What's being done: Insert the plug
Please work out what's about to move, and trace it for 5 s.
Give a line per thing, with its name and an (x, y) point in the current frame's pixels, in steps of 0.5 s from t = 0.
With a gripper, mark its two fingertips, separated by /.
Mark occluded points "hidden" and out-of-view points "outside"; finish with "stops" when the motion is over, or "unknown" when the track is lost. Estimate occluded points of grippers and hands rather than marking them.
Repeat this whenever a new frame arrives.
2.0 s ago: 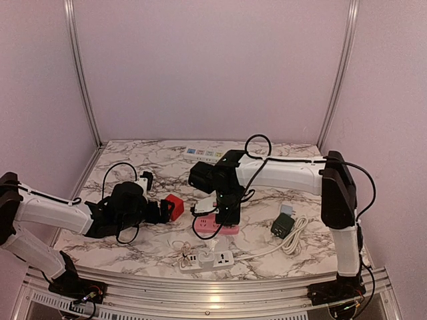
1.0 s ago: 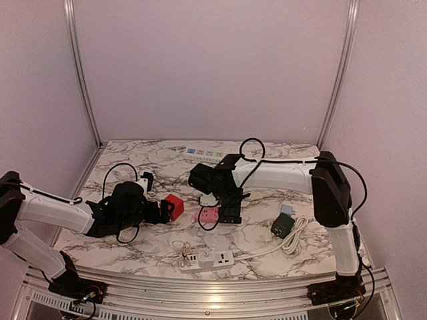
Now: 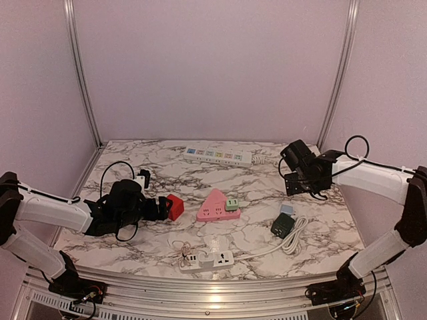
light blue plug adapter: (287, 209) (287, 209) (286, 209) (282, 208) hidden hidden hidden hidden (242, 201) (224, 233) (209, 257)
robot's left gripper: (148, 201)/(171, 202) (147, 201)/(170, 201) (124, 191)/(147, 187) (124, 193)/(147, 190) (128, 196)/(151, 193) (128, 195)/(151, 193) (127, 194)/(150, 191) (129, 194)/(152, 192) (161, 199)/(176, 217) (178, 214)/(185, 248) (186, 233)/(187, 269)
robot's right gripper: (293, 185)/(320, 181) (280, 197)/(305, 197) (272, 206)/(293, 207) (258, 192)/(273, 192) (272, 186)/(289, 187) (272, 203)/(289, 202) (272, 206)/(285, 204) (268, 195)/(280, 194) (233, 198)/(243, 194) (218, 235)/(222, 227) (204, 266)/(206, 256)

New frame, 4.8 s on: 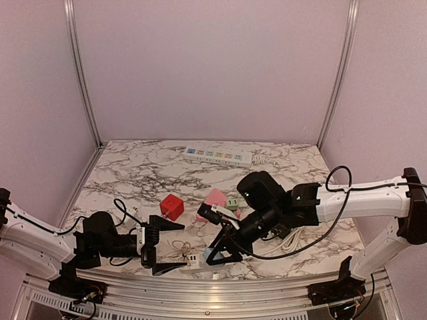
light blue plug adapter: (213, 255) (202, 260) (192, 265) (191, 265) (191, 267) (194, 268) (202, 272) (210, 280) (210, 284) hidden hidden
robot's left gripper: (184, 228)/(187, 264) (189, 243)/(187, 277) (191, 249)/(189, 274) (195, 257)/(192, 276) (198, 262)/(194, 278) (200, 264)/(196, 278) (198, 262)/(195, 276) (197, 263)/(196, 270) (196, 241)/(196, 267) (173, 215)/(183, 250) (172, 212)/(182, 247)
robot's right gripper: (208, 262)/(210, 252) (190, 265)/(191, 256) (188, 271)/(189, 261) (190, 274)/(191, 265) (186, 273)/(188, 265) (188, 274)/(190, 266) (183, 267)/(186, 260) (183, 253)/(185, 245) (213, 277)/(218, 264) (209, 294)/(213, 277) (207, 292)/(208, 281)

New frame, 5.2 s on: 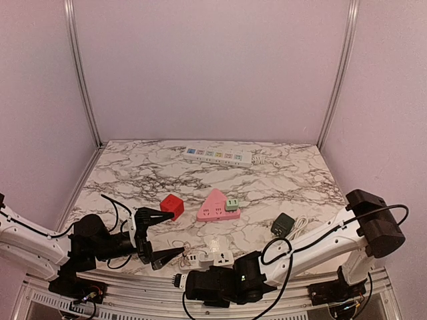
light blue plug adapter: hidden (216, 249) (206, 242) (188, 248) (186, 247) (187, 248) (188, 248) (200, 245) (201, 252) stops
robot's left gripper: (173, 214)/(184, 248) (178, 220)/(183, 257) (196, 245)/(186, 282) (195, 246)/(186, 278) (188, 242)/(183, 267) (188, 245)/(184, 265) (187, 249)/(185, 258) (196, 243)/(196, 252) (198, 248)/(199, 256) (199, 252)/(199, 261) (199, 253)/(199, 262)
robot's right gripper: (206, 287)/(207, 281) (214, 254)/(217, 247) (200, 253)/(202, 245) (186, 255)/(187, 247) (184, 254)/(185, 246) (184, 256)/(186, 248) (184, 257)/(186, 247) (192, 239)/(202, 208) (200, 267)/(205, 242) (211, 259)/(215, 235) (206, 259)/(208, 245)

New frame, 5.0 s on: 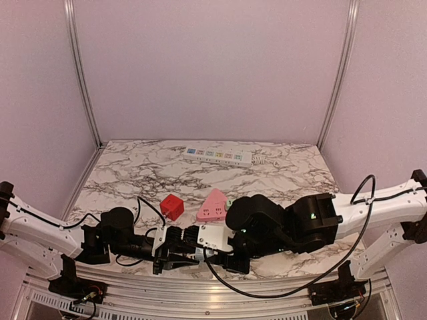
light blue plug adapter: (203, 254) (202, 254) (207, 253) (202, 253) (201, 255) (202, 253) (203, 238) (204, 221) (205, 205) stops
robot's left gripper: (199, 253)/(199, 261) (199, 251)/(198, 263) (198, 240)/(195, 273) (199, 246)/(196, 269) (198, 250)/(197, 264) (198, 252)/(197, 260) (201, 221)/(204, 228) (203, 207)/(205, 215) (199, 200)/(199, 207) stops
robot's right gripper: (206, 260)/(208, 246) (205, 259)/(205, 254) (208, 257)/(208, 251) (201, 259)/(202, 252) (201, 261)/(201, 254) (202, 267)/(206, 242) (228, 244)/(251, 219) (239, 251)/(267, 236) (243, 249)/(273, 241) (243, 248)/(270, 245) (257, 242)/(279, 242)

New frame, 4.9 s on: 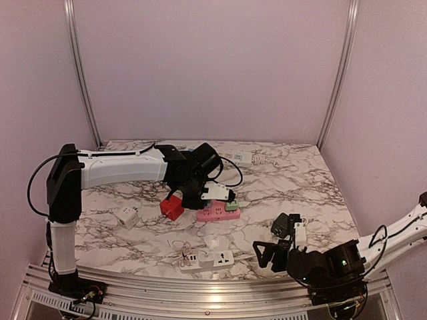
light blue plug adapter: (207, 203) (206, 207) (207, 207) (206, 206) (205, 205) (204, 207) (204, 207) (204, 208) (205, 209) (206, 209) (201, 213)
green plug adapter: (232, 204) (232, 204) (232, 204) (231, 204) (230, 205) (230, 205) (230, 205) (230, 205) (231, 207) (231, 207) (227, 212)
robot's left gripper: (203, 198)/(202, 205) (201, 201)/(201, 208) (203, 202)/(203, 208) (203, 202)/(203, 209) (202, 199)/(202, 206) (200, 202)/(200, 208) (201, 202)/(201, 209) (201, 203)/(201, 210) (203, 205)/(203, 211) (203, 205)/(203, 211) (198, 210)/(199, 217)
robot's right gripper: (254, 243)/(278, 243) (261, 240)/(281, 242) (260, 241)/(280, 243) (260, 241)/(280, 242) stops

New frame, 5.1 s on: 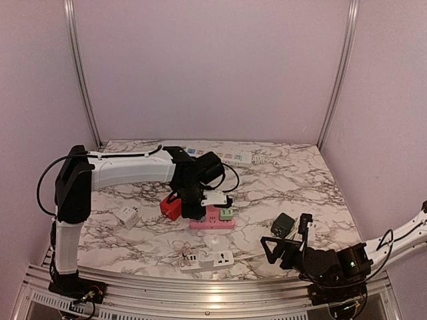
pink triangular power strip: (212, 215) (211, 233) stops
light blue plug adapter: (199, 215) (197, 234) stops
green plug adapter: (226, 214) (226, 233) stops
robot's left gripper: (196, 214)/(196, 220) (195, 232)/(195, 238) (190, 236)/(190, 247) (192, 226)/(192, 240) (207, 205)/(206, 221) (222, 215)/(221, 230) (221, 221)/(220, 235) (223, 221)/(222, 235) (224, 212)/(224, 227) stops

